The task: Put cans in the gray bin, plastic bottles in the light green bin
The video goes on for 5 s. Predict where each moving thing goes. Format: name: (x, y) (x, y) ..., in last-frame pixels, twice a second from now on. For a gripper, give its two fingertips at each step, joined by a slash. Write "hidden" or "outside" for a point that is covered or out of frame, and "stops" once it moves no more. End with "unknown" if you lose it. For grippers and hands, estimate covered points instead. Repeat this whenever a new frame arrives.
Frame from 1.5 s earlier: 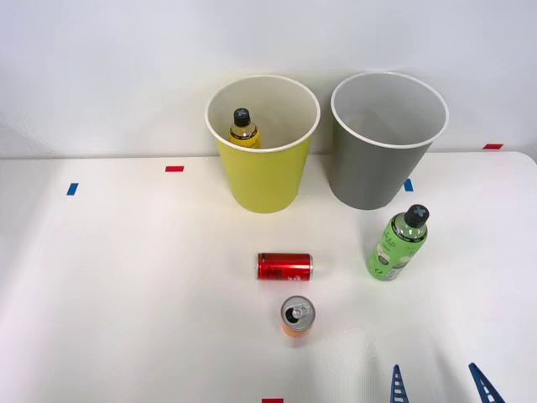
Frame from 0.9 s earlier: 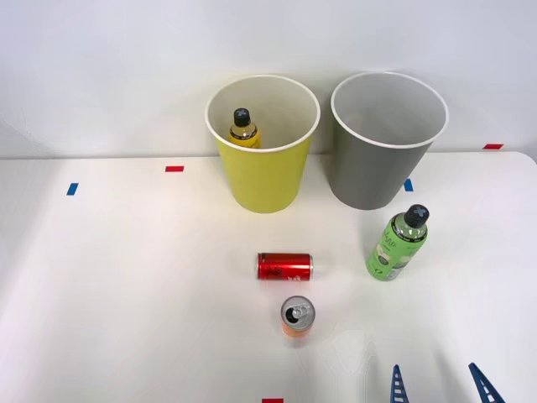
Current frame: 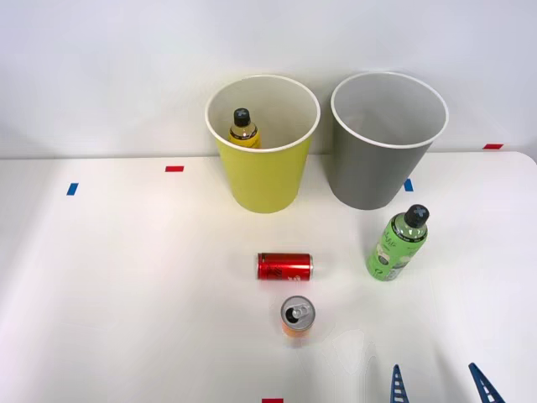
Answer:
green plastic bottle: (398, 244) (398, 244) (398, 244) (398, 244) (398, 244) (398, 244) (398, 244) (398, 244) (399, 246) (402, 251) (405, 255)
robot's right gripper: (400, 370)/(470, 368) (400, 370)/(470, 368) (408, 368)/(480, 366) (404, 356)/(473, 349) (387, 316)/(451, 313) (373, 275)/(432, 274) (372, 246)/(429, 245) (369, 224)/(425, 224) (374, 221)/(422, 220) (393, 222)/(405, 221) (396, 231)/(408, 230)

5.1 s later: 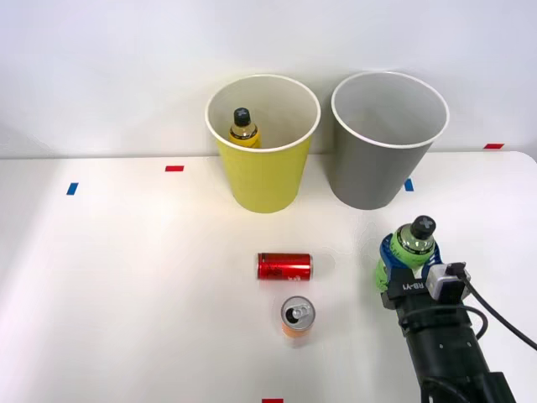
green plastic bottle: (405, 256) (402, 239) (400, 222) (394, 181) (375, 122) (329, 65) (289, 36) (272, 64) (268, 119) (263, 170) (263, 170)
robot's right gripper: (397, 233)/(409, 232) (387, 226)/(400, 224) (386, 201)/(399, 200) (394, 158)/(408, 157) (370, 83)/(384, 82) (324, 32)/(338, 32) (273, 8)/(286, 7) (251, 5)/outside (236, 15)/(297, 3) (235, 28)/(295, 12) (270, 72)/(331, 53)

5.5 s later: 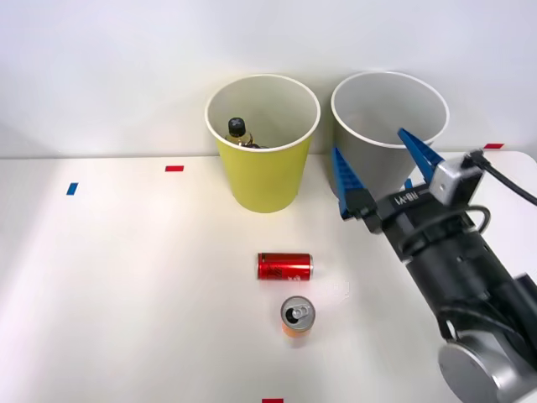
robot's right gripper: (339, 151)/(400, 135) (401, 228)/(463, 217) (420, 277)/(481, 272) (427, 298)/(492, 295) (421, 315)/(485, 313) (394, 334)/(454, 325) (376, 356)/(440, 342) (390, 372)/(455, 367) (393, 374)/(459, 369) stops

